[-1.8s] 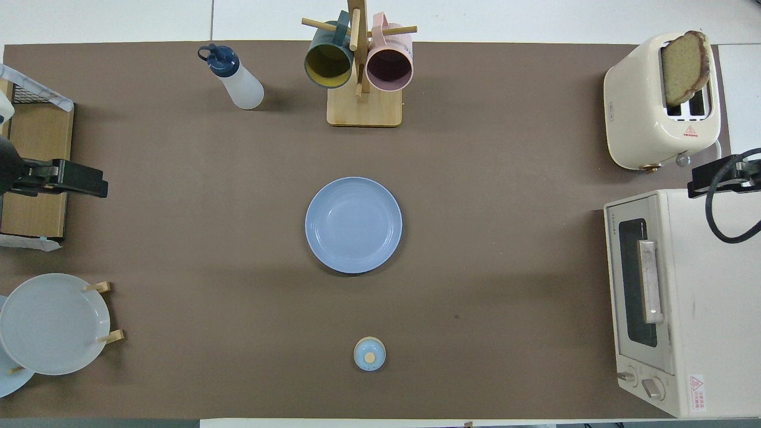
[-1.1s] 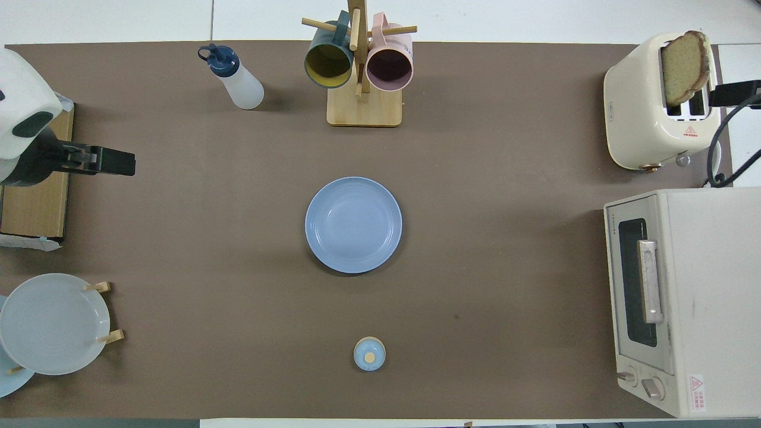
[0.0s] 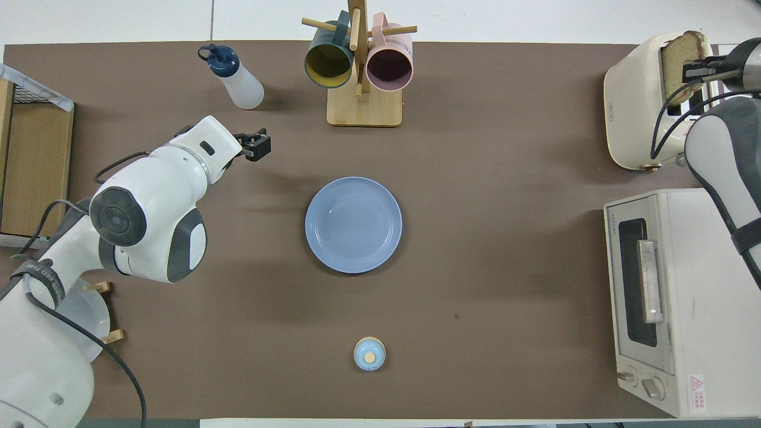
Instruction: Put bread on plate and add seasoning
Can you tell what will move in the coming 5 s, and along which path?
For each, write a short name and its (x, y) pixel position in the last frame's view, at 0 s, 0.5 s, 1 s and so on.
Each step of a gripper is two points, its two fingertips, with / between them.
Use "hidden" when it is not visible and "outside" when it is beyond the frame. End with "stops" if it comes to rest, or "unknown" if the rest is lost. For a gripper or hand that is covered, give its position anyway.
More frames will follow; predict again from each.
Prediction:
slice of bread: (685, 69) (678, 75) (614, 100) (487, 148) (379, 193) (339, 219) (338, 225) (340, 226) (360, 220) stops
seasoning bottle with blue cap: (237, 80) (237, 80) (237, 80) (237, 80) (237, 80) (237, 80) (233, 77) (229, 73) (212, 55) (191, 49) (176, 86)
robot's left gripper: (262, 130)/(218, 124) (267, 113)/(226, 113) (269, 95)/(227, 96) (265, 89)/(223, 91) (264, 82)/(222, 84) (261, 77)/(219, 80) (259, 79)/(222, 81) (242, 74)/(218, 76) (226, 52)/(205, 54) (206, 53)/(182, 47) (178, 103)/(159, 85)
robot's right gripper: (706, 62)/(688, 65) (713, 66)/(708, 67) (646, 80)/(641, 82) (500, 134)/(495, 134) (376, 188)/(372, 188) (339, 216)/(335, 215) (345, 221)/(342, 221) (349, 226)/(346, 225) (385, 217)/(381, 216) (400, 223)/(378, 220) (458, 187)/(408, 187)

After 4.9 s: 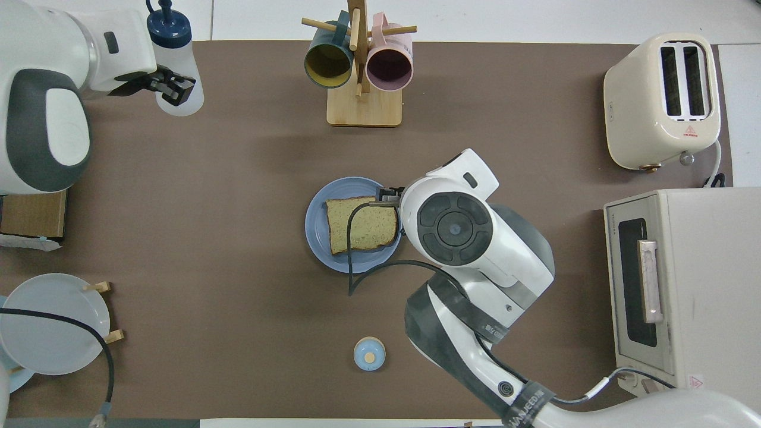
seasoning bottle with blue cap: (175, 67) (181, 136) (237, 208) (246, 235) (246, 238) (248, 239) (249, 240) (249, 240) (249, 237) (251, 233) (248, 239)
robot's left gripper: (187, 84)/(165, 69) (187, 160)/(177, 135) (232, 226)/(228, 201) (238, 252)/(236, 227) stops
robot's right gripper: (445, 196)/(396, 193) (452, 189)/(401, 190) (412, 204)/(357, 190) (339, 227)/(291, 206) (303, 233)/(273, 223) (298, 226)/(271, 215) (289, 226)/(266, 218) (281, 223)/(273, 220) (282, 219)/(274, 215) (286, 211)/(279, 206) (286, 183)/(281, 178)

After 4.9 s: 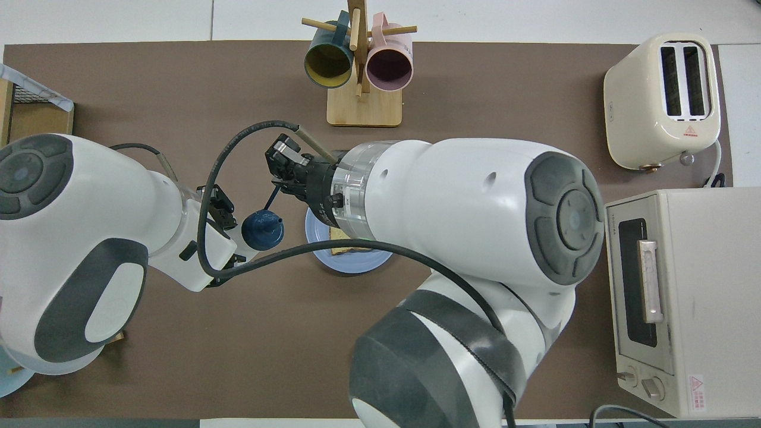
seasoning bottle with blue cap: (249, 239) (243, 237) (236, 227) (250, 216) (286, 199) (278, 184) (274, 169) (301, 178) (279, 161) (279, 159) (291, 169)
robot's left gripper: (239, 256)/(238, 230) (234, 259)/(233, 233) (209, 240)/(208, 213) (244, 229)/(243, 204) (275, 210)/(278, 187) (267, 190)/(273, 168) (263, 175)/(275, 154) (295, 185)/(309, 166) (260, 162)/(273, 142) (273, 164)/(286, 145) (296, 182)/(310, 164)
robot's right gripper: (287, 184)/(281, 179) (315, 194)/(280, 163) (488, 183)/(435, 158) (672, 182)/(610, 172) (744, 190)/(677, 184) outside/(701, 189) outside/(703, 187) outside/(703, 190) outside/(702, 191) outside/(702, 189) outside/(703, 182)

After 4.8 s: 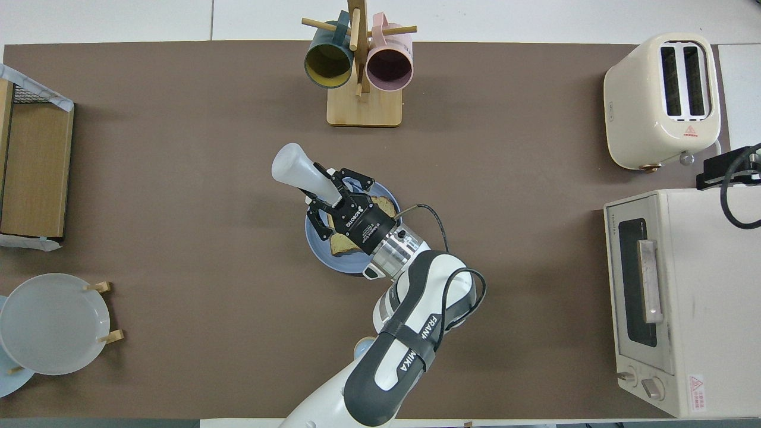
seasoning bottle with blue cap: (307, 177) (272, 158) (252, 153) (220, 115) (200, 84) (222, 76) (241, 68) (238, 59) (233, 57) (236, 64) (238, 67)
robot's left gripper: (300, 183)/(314, 165) (264, 166)/(276, 147) (243, 165)/(244, 141) (206, 147)/(187, 124) (212, 103)/(188, 89) (237, 86)/(215, 78) (258, 72)/(238, 68) (251, 63)/(231, 59) (241, 59)/(221, 54) (248, 68)/(228, 63) (248, 70)/(230, 66)

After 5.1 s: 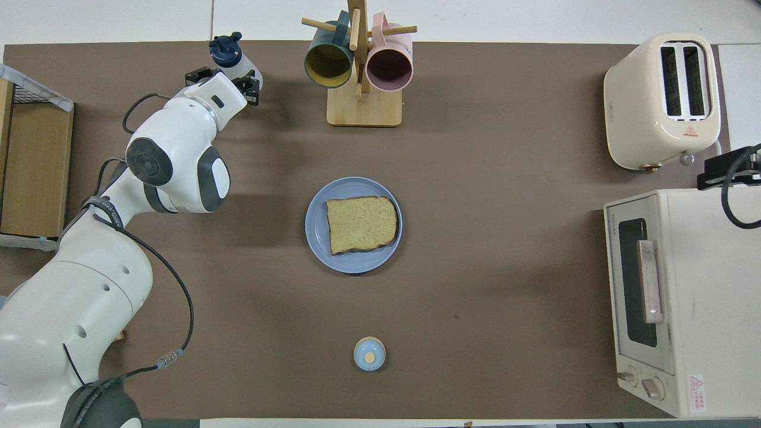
robot's left gripper: (250, 71)/(228, 66) (257, 77)/(216, 66) (253, 86)/(212, 76) (242, 99)/(198, 87) (237, 139)/(188, 124) (189, 153)/(132, 134) (134, 191)/(70, 172) (86, 247)/(19, 235) (97, 174)/(29, 165) (82, 189)/(13, 183) (93, 192)/(26, 186)

